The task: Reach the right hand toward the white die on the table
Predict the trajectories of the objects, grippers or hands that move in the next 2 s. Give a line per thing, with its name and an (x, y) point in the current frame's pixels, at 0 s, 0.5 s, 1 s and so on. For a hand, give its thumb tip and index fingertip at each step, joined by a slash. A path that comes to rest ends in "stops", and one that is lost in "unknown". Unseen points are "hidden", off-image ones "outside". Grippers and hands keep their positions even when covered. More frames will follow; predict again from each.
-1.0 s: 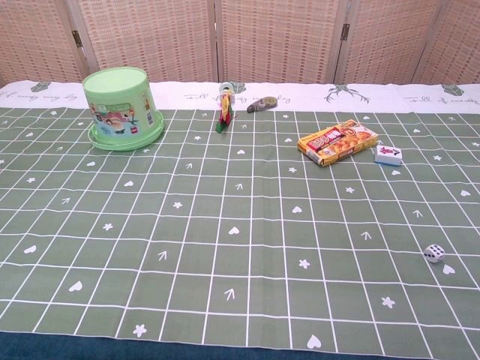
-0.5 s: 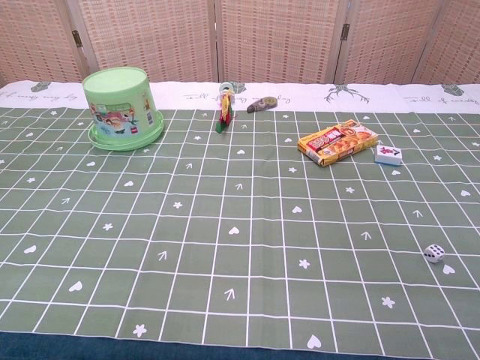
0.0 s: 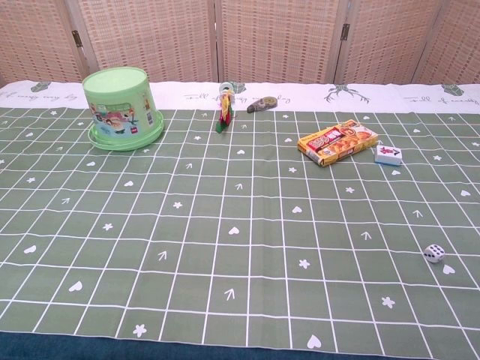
white die: (433, 254) (433, 254) (433, 254) (413, 240) (361, 206)
robot hand: outside (472, 261)/(431, 218) (443, 264)/(422, 239) (429, 241)/(410, 210) (392, 185)/(366, 124)

